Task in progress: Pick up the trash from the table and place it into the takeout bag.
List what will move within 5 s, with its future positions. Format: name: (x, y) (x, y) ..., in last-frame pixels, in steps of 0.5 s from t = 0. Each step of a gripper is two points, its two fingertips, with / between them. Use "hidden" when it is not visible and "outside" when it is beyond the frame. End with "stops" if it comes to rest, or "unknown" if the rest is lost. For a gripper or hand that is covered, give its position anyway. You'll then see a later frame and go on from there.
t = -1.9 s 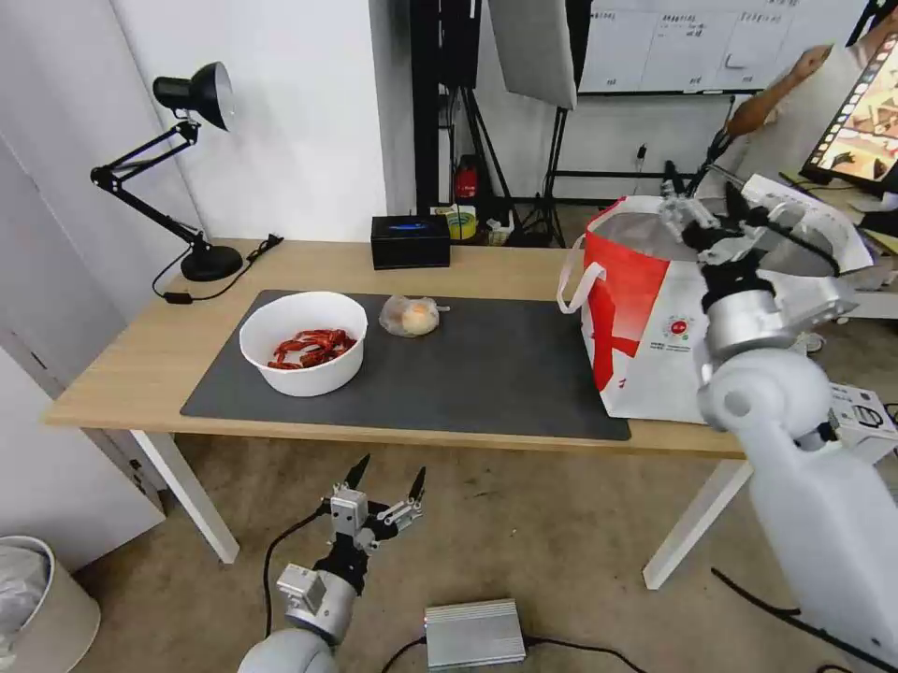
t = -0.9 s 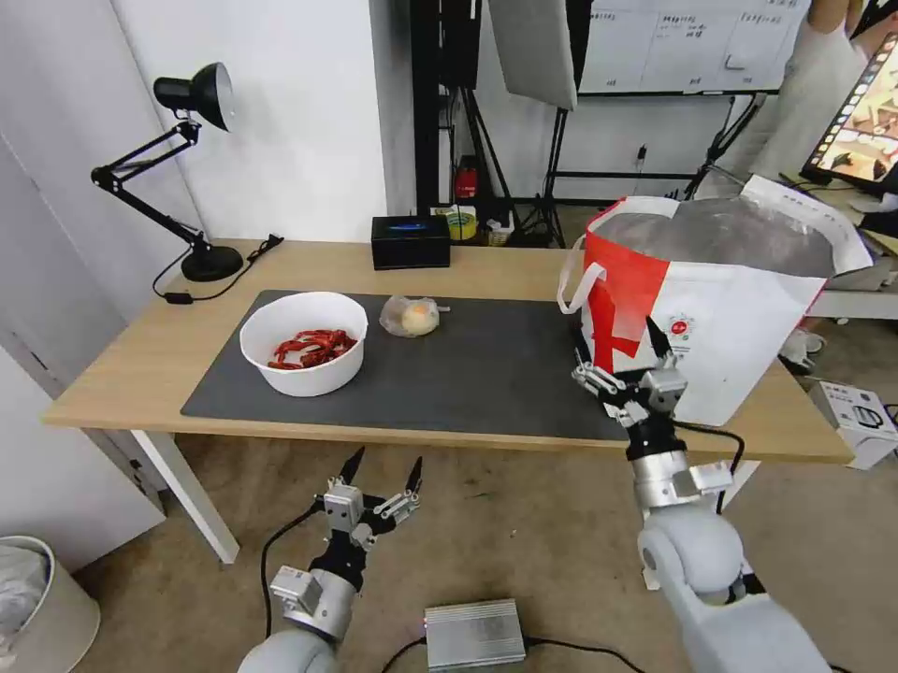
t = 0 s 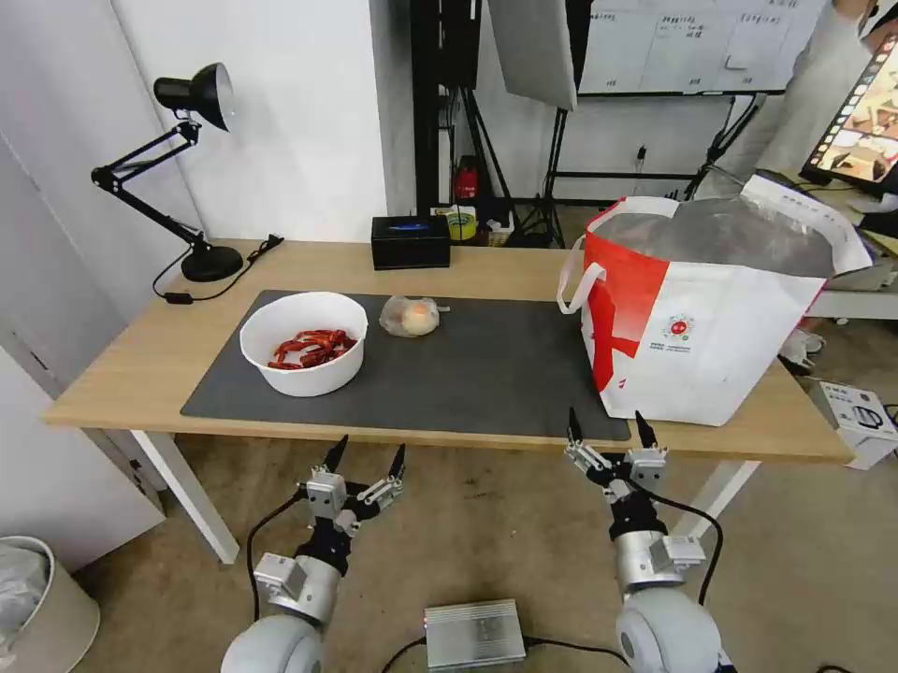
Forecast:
robot's left gripper: (345, 440)/(404, 447) (334, 434)/(393, 440) (332, 432)/(392, 438) (331, 436)/(390, 442) (328, 438)/(388, 444) (320, 439)/(381, 444) (322, 442)/(382, 447) (321, 444)/(382, 449) (333, 447)/(392, 453) stops
robot's right gripper: (635, 414)/(572, 411) (630, 430)/(566, 428) (621, 425)/(558, 424) (598, 360)/(535, 360) (560, 285)/(501, 286) (512, 234)/(458, 236) (474, 245)/(424, 247) (456, 267)/(408, 271) (461, 290)/(414, 294) (457, 305)/(412, 312) (455, 311)/(416, 317)

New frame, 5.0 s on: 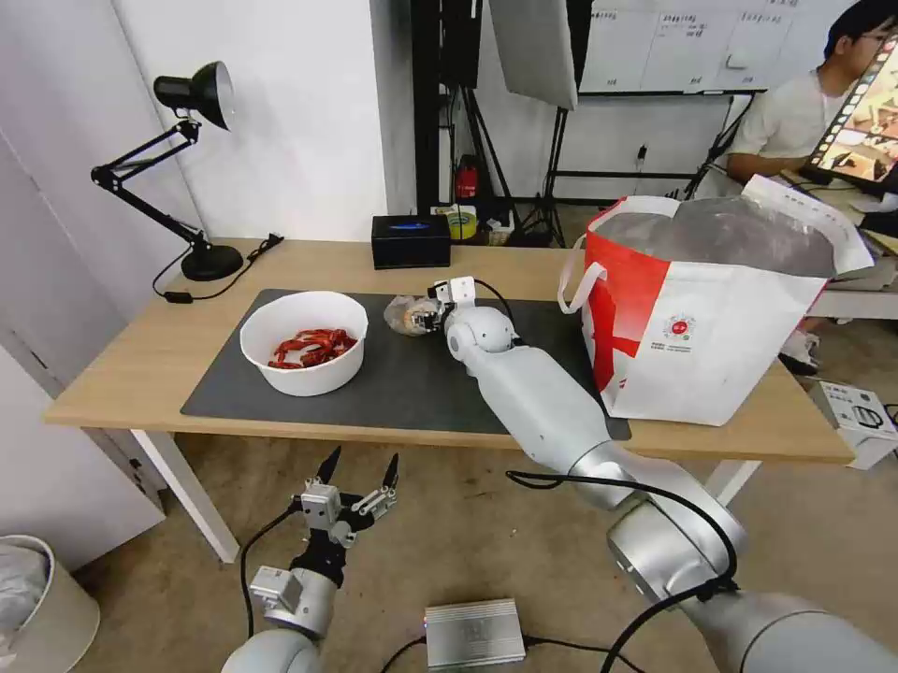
food scrap in clear plastic bag: (410, 316) (422, 314) (430, 311) (451, 291) (489, 247) (551, 201) (699, 150) (761, 156) (743, 193) (716, 219) hidden
robot's left gripper: (337, 451)/(396, 457) (339, 451)/(398, 457) (337, 453)/(397, 459) (333, 452)/(393, 458) (340, 453)/(399, 460) (345, 459)/(404, 466) (356, 466)/(416, 475) stops
robot's right gripper: (455, 311)/(416, 317) (441, 316)/(429, 318) (437, 317)/(436, 318) (460, 298)/(460, 298) (483, 253)/(482, 254) (554, 202)/(553, 203) (711, 149)/(709, 149) (803, 155)/(802, 155) (753, 206)/(752, 205) (755, 227)/(725, 217) (767, 237)/(704, 215)

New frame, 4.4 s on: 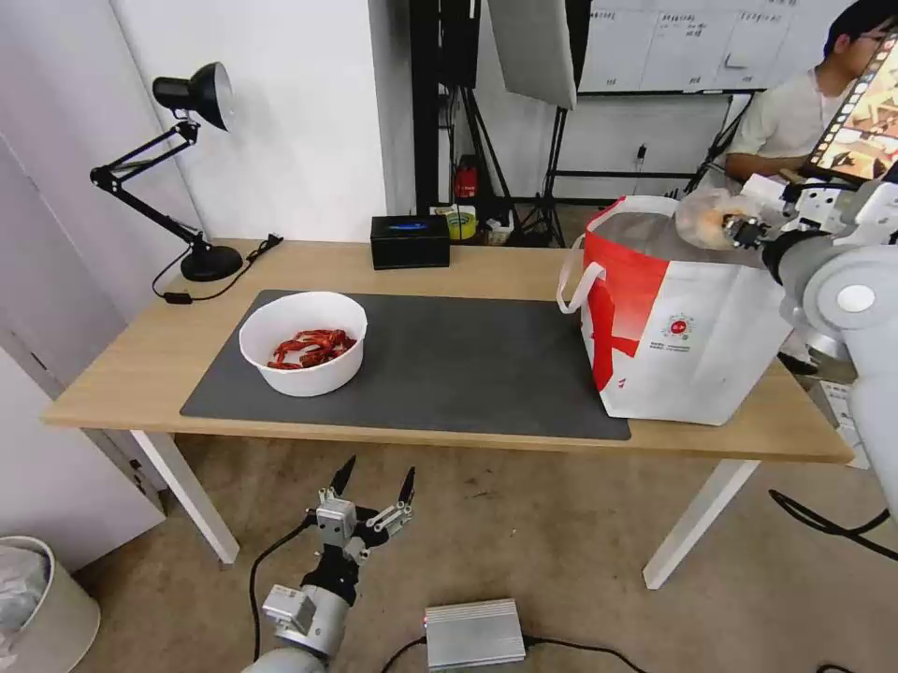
robot's left gripper: (352, 460)/(413, 471) (354, 460)/(415, 470) (354, 460)/(414, 470) (350, 456)/(411, 466) (342, 448)/(404, 457) (332, 439)/(394, 448) (308, 425)/(369, 432) (296, 419)/(357, 425) (297, 412)/(358, 418) (293, 404)/(355, 411) (293, 399)/(354, 406)
robot's right gripper: (755, 226)/(730, 218) (765, 237)/(706, 216) (758, 213)/(696, 190) (741, 190)/(673, 179) (699, 245)/(627, 246) (678, 307)/(607, 308) (665, 373)/(595, 374) (651, 431)/(584, 430) (633, 420)/(563, 421) (637, 425)/(567, 425) (636, 428)/(566, 428)

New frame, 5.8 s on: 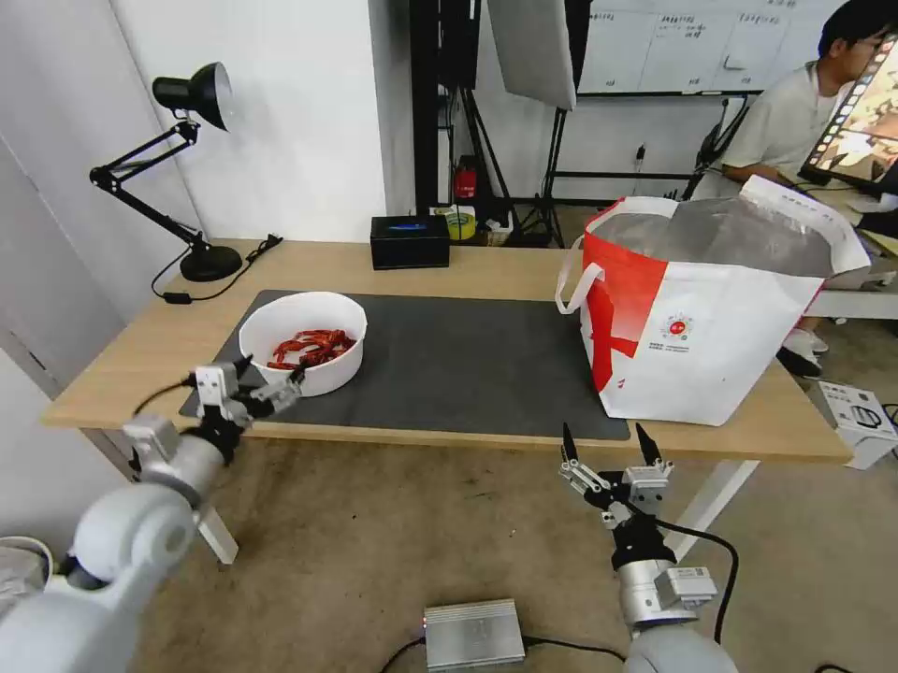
white bowl with red crayfish shells: (303, 342) (303, 342) (303, 342) (303, 342) (303, 342) (303, 342) (303, 342) (309, 350) (315, 357) (327, 359) (364, 337)
robot's left gripper: (251, 360)/(308, 362) (231, 322)/(285, 328) (208, 317)/(260, 320) (202, 327)/(252, 328) (231, 332)/(279, 332) (238, 338)/(285, 338) (249, 340)/(285, 341) (266, 342)/(276, 342) (271, 341)/(271, 341) (282, 329)/(282, 329) (315, 301)/(315, 301)

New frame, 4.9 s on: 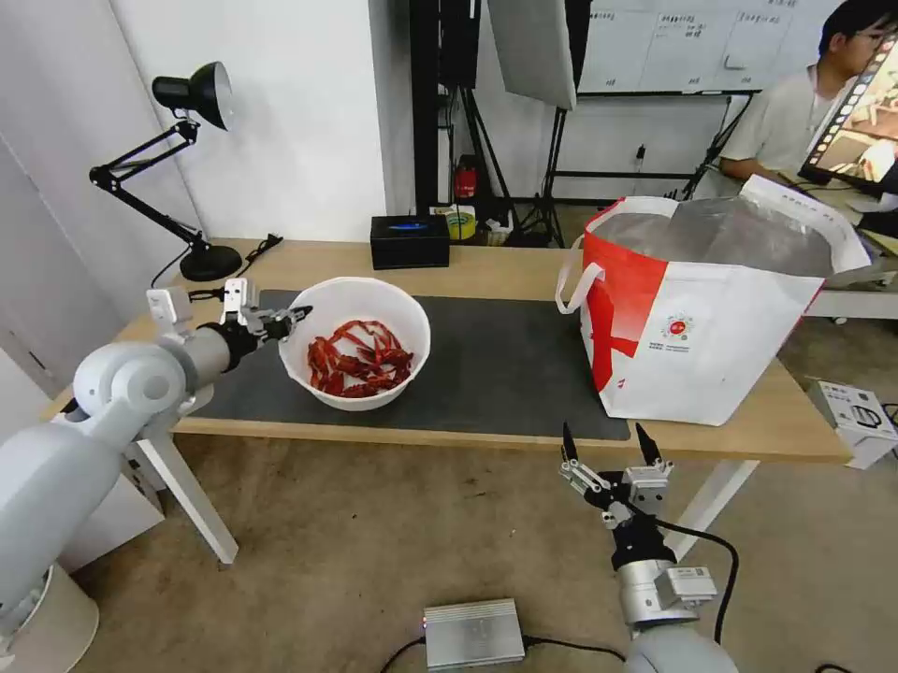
white bowl with red crayfish shells: (354, 343) (408, 310) (463, 276) (526, 245) (589, 214) (632, 199) (671, 189) (709, 178) (707, 184) (706, 191) (692, 229)
robot's left gripper: (310, 306)/(310, 306) (353, 275)/(353, 275) (412, 237)/(412, 237) (466, 198)/(466, 198) (528, 163)/(529, 163) (584, 157)/(584, 157) (617, 142)/(617, 142) (637, 132)/(637, 132) (635, 124)/(635, 124) (637, 155)/(637, 155) (633, 174)/(642, 173)

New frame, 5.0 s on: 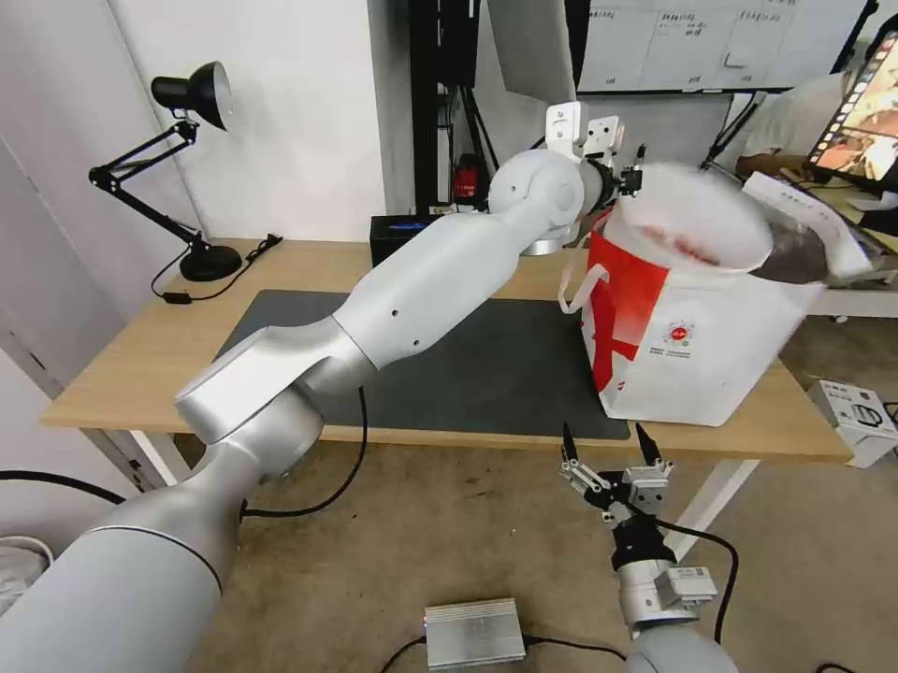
robot's left gripper: (633, 174)/(642, 173) (617, 187)/(665, 183) (602, 170)/(670, 170) (531, 185)/(586, 200) (448, 233)/(497, 247) (367, 275)/(418, 286) (313, 328)/(369, 337) (275, 380)/(336, 384) (273, 402)/(335, 407) (277, 409)/(340, 414) (275, 412)/(339, 419)

